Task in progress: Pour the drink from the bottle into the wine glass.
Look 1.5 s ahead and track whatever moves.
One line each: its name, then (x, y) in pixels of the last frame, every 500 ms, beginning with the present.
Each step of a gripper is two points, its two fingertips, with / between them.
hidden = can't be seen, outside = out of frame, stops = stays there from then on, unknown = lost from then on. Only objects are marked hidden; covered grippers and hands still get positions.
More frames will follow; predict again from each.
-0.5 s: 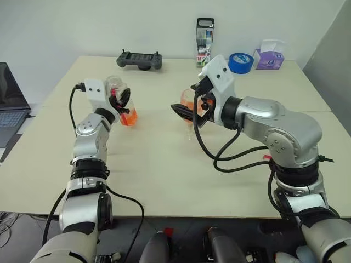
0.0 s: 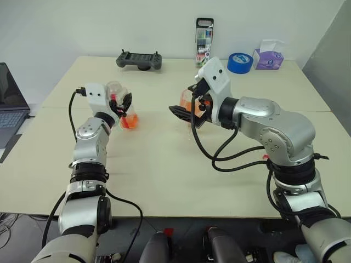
left gripper: (104, 95)/(131, 93) (106, 105)/(134, 104) (105, 110)/(135, 109) (106, 106)/(137, 105)
right gripper: (169, 107)/(188, 88) (171, 105)/(191, 87) (180, 106)/(197, 86) (189, 112)/(204, 89)

